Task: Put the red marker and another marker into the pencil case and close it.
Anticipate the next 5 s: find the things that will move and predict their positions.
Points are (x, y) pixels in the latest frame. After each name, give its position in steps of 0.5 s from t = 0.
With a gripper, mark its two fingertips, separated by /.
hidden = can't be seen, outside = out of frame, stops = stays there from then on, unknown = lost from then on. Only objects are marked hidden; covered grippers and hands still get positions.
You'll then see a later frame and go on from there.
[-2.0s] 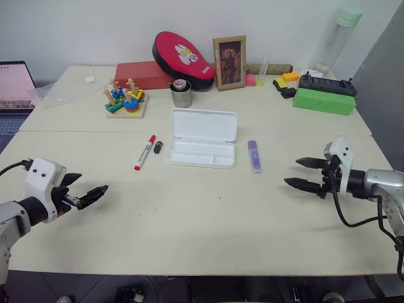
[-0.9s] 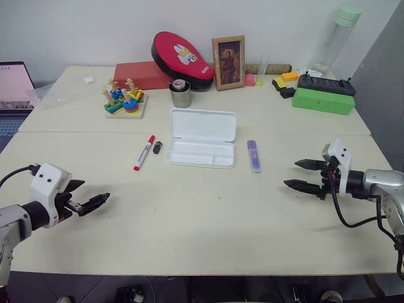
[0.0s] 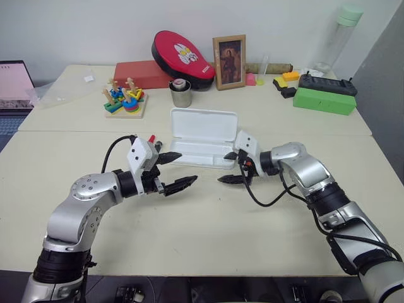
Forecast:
white plastic pencil case: (203, 138) (203, 138) (202, 142) (195, 170) (197, 177) stops
red and white marker: (145, 152) (145, 152) (145, 152) (145, 152) (145, 152) (145, 152) (145, 152) (145, 152) (146, 152) (140, 123) (190, 140)
left gripper: (182, 155)/(198, 177) (182, 150)/(198, 171) (180, 150)/(197, 172) (173, 170)/(189, 193) (171, 163)/(188, 186) (98, 109)/(128, 115) (117, 150)/(142, 153) (128, 159)/(151, 165) (138, 160)/(145, 163) (134, 137)/(139, 139) (174, 146)/(179, 153)
right gripper: (223, 157)/(217, 179) (217, 162)/(215, 172) (215, 169)/(214, 172) (215, 198)/(214, 201) (213, 201)/(214, 211) (205, 138)/(203, 173) (208, 100)/(196, 130) (206, 97)/(194, 128) (204, 98)/(193, 130) (210, 94)/(201, 127) (245, 116)/(239, 149)

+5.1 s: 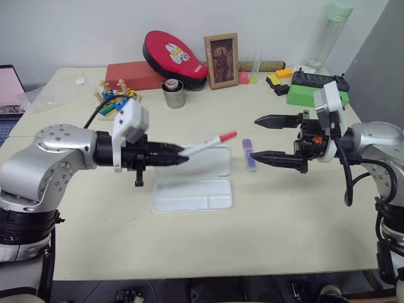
red and white marker: (203, 146) (199, 181) (198, 185) (197, 186) (197, 186) (197, 186) (197, 186) (197, 186) (197, 186) (197, 186) (196, 191)
purple pencil lead box: (254, 157) (254, 157) (254, 157) (254, 157) (254, 156) (257, 148) (225, 140) (198, 154) (193, 176) (187, 198) (185, 204)
left gripper: (185, 150)/(189, 158) (184, 179)/(186, 186) (199, 163)/(205, 179) (217, 141)/(229, 167) (222, 131)/(238, 157) (221, 126)/(238, 153) (172, 145)/(191, 170) (140, 166)/(160, 190) (138, 178)/(158, 202) (135, 190)/(156, 214) (135, 179)/(157, 202)
right gripper: (254, 122)/(249, 155) (253, 138)/(247, 169) (259, 142)/(246, 165) (267, 144)/(247, 156) (263, 152)/(250, 160) (262, 151)/(255, 155) (233, 140)/(228, 150) (208, 152)/(203, 164) (201, 173)/(198, 184) (194, 195)/(192, 203) (181, 166)/(179, 198)

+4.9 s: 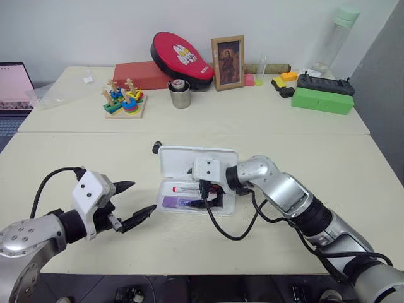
small black sharpener: (158, 147) (157, 147) (156, 148) (155, 148) (156, 148) (149, 139) (198, 136) (217, 181) (220, 196) (220, 202) (220, 206)
left gripper: (135, 182)/(157, 205) (136, 165)/(157, 182) (138, 147)/(158, 158) (146, 145)/(157, 151) (152, 146)/(158, 150) (146, 138)/(152, 141) (197, 134)/(202, 139) (216, 178)/(220, 184) (221, 191)/(224, 201) (224, 192)/(226, 207) (225, 192)/(228, 215)
right gripper: (187, 173)/(184, 204) (189, 137)/(182, 167) (198, 100)/(185, 129) (205, 83)/(189, 112) (205, 83)/(189, 111) (208, 81)/(191, 110) (252, 112)/(242, 142) (265, 142)/(255, 172) (263, 152)/(254, 182) (261, 157)/(253, 187) (259, 160)/(252, 191)

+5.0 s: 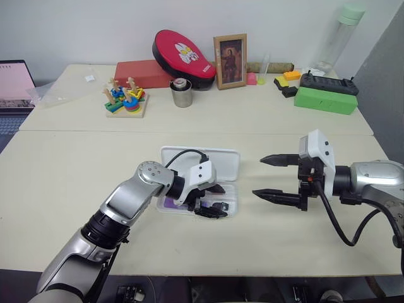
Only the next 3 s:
white plastic pencil case: (198, 181) (197, 181) (196, 181) (195, 182) (195, 187) (195, 193) (194, 196)
left gripper: (225, 192)/(228, 215) (192, 176)/(203, 198) (158, 160)/(177, 181) (138, 149)/(162, 170) (140, 151)/(162, 172) (141, 152)/(163, 174) (132, 140)/(156, 157)
right gripper: (259, 160)/(252, 191) (240, 148)/(235, 169) (221, 137)/(217, 146) (208, 136)/(207, 139) (208, 157)/(207, 160) (207, 177)/(206, 180) (210, 170)/(208, 173)

